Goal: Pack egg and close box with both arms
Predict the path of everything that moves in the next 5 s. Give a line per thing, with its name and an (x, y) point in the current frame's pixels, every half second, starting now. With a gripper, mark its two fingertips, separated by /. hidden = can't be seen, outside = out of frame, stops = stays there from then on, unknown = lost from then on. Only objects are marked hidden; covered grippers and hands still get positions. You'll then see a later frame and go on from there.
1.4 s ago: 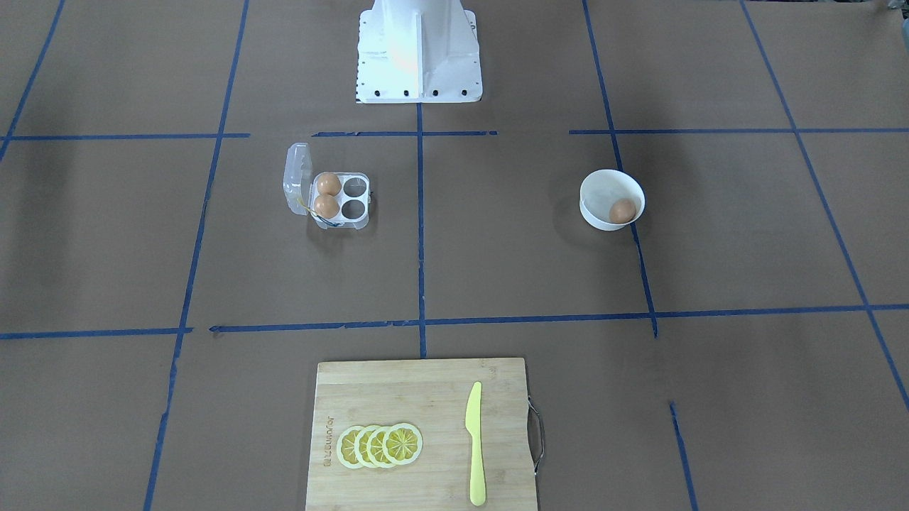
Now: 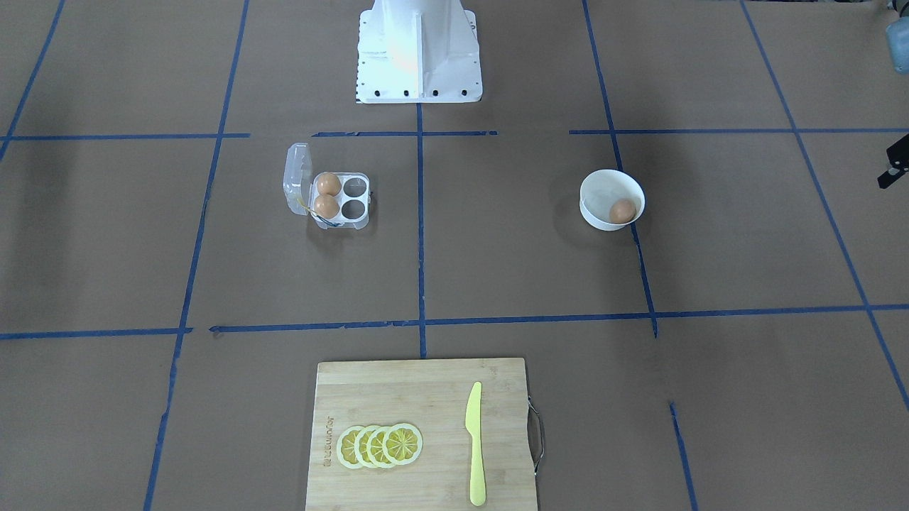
robot's left gripper: outside/(885, 186) (816, 199)/(768, 174) (695, 182)/(649, 159) (657, 179)/(614, 162) (637, 193)/(599, 180) (634, 200)/(597, 188) (627, 207)/(593, 196) (625, 210)/(592, 199) (630, 212)/(597, 201) stops

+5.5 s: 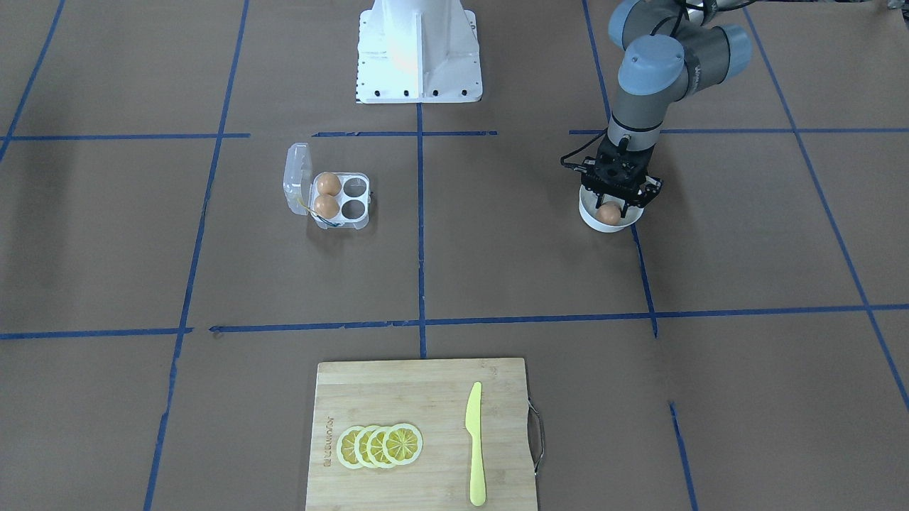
brown egg: (609, 214) (612, 211) (616, 207) (596, 205) (514, 206) (432, 207) (379, 192) (365, 185) (361, 184) stops
robot's left gripper: (622, 216)/(600, 208) (621, 216)/(600, 208) (628, 212)/(606, 204) (628, 206)/(605, 199) (555, 213)/(532, 204) (448, 209)/(425, 201) (390, 189)/(367, 181) (368, 183)/(345, 175) (365, 183)/(342, 175) (370, 180)/(334, 167) (375, 180)/(331, 164)

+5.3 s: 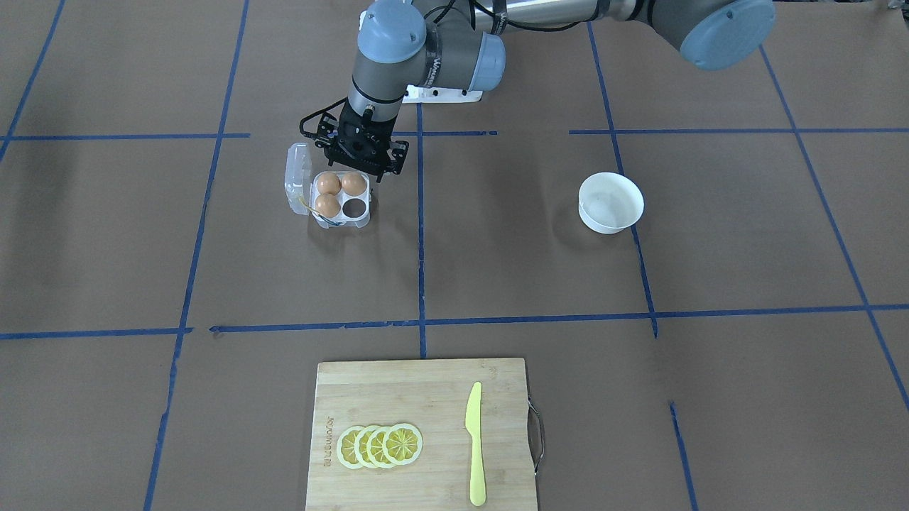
robot's left gripper: (400, 194)/(355, 179) (548, 221)/(500, 202) (731, 238)/(675, 216) (775, 243)/(717, 219) (880, 256)/(816, 228) outside outside outside outside outside outside
robot's right gripper: outside (113, 227)/(65, 234) (331, 178)/(289, 184) (376, 151)/(330, 155) (263, 187)/(212, 194) (10, 245)/outside outside outside outside outside outside

